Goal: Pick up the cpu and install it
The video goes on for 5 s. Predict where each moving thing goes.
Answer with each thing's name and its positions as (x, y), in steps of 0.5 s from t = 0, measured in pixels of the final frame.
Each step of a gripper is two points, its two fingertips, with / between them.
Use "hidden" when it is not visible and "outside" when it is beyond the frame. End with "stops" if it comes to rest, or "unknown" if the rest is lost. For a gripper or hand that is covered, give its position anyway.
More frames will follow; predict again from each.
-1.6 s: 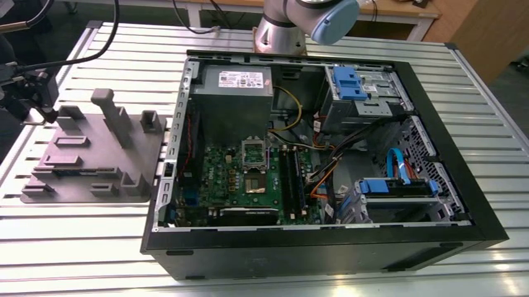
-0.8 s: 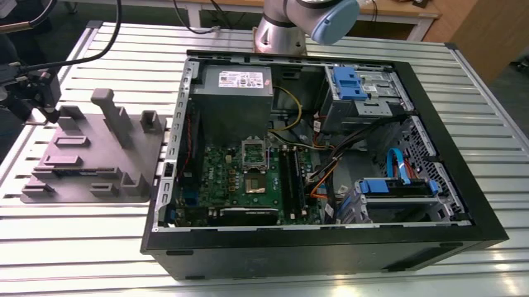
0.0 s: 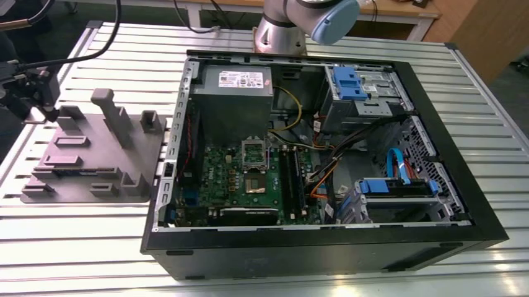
small square CPU chip: (35, 121) (33, 120) (32, 119) (31, 118) (30, 118) (30, 117) (29, 117) stops

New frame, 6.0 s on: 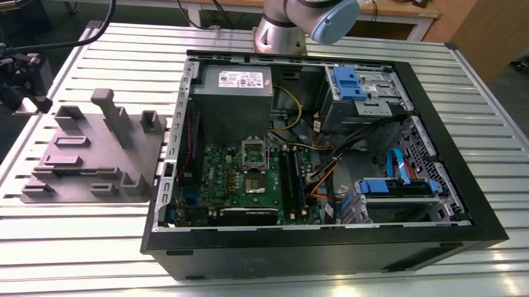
small square CPU chip: (26, 113) (25, 112) (24, 111) (23, 111) (23, 109) (22, 108) (21, 107) (19, 106) (18, 104) stops
gripper: (50, 117)/(26, 116) (49, 116)/(25, 115) (49, 115)/(24, 115) (48, 114)/(23, 114) (47, 113)/(23, 113) (46, 112)/(22, 112) (45, 111)/(21, 111) (44, 110)/(19, 109) (43, 108)/(18, 108) stops

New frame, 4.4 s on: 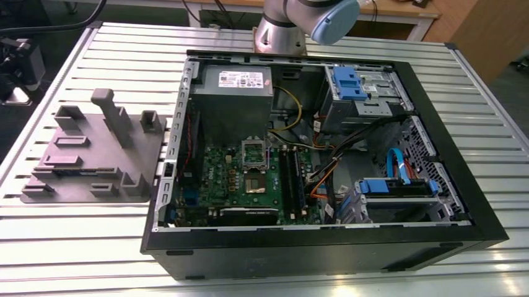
small square CPU chip: (17, 103) (16, 102) (15, 100) (13, 99) (11, 97) (10, 95) (9, 93) (7, 92) (6, 89) (4, 86) (3, 83)
gripper: (42, 107)/(17, 107) (41, 106)/(16, 106) (40, 105)/(15, 104) (39, 103)/(13, 103) (38, 102)/(12, 101) (36, 100)/(10, 100) (35, 98)/(9, 98) (34, 97)/(7, 96) (32, 95)/(5, 94) (30, 92)/(3, 91) (27, 89)/outside

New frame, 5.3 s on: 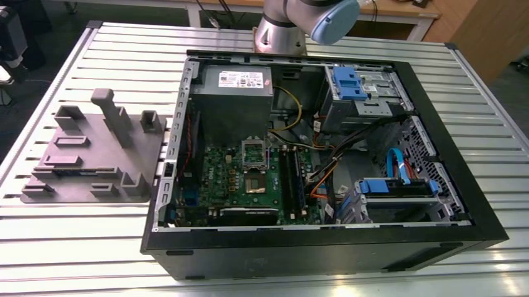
small square CPU chip: (2, 82) (1, 80) (1, 78) (1, 77) (1, 75) (2, 74) (4, 74) (6, 74) stops
gripper: (25, 87)/outside (22, 83)/outside (20, 80)/outside (20, 80)/outside (21, 80)/outside (26, 80)/outside (29, 80)/(1, 80) (32, 80)/(4, 80) (33, 80)/(6, 80) stops

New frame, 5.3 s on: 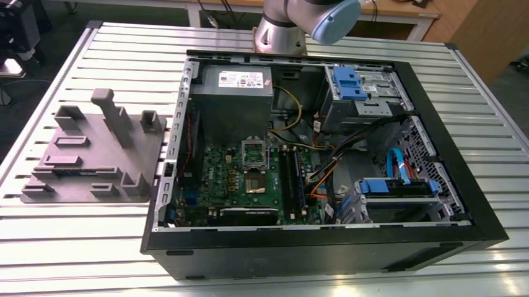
small square CPU chip: (11, 74) (12, 74) (12, 74) (14, 74) (15, 74) (16, 74) (17, 74) (18, 74) (19, 74) (24, 75) (29, 75)
gripper: (36, 80)/(9, 80) (37, 80)/(10, 80) (38, 80)/(11, 80) (39, 80)/(11, 80) (40, 80)/(13, 80) (41, 80)/(14, 80) (42, 80)/(15, 80) (43, 80)/(16, 80) (45, 80)/(17, 80) (48, 80)/(20, 80) (53, 80)/(25, 80)

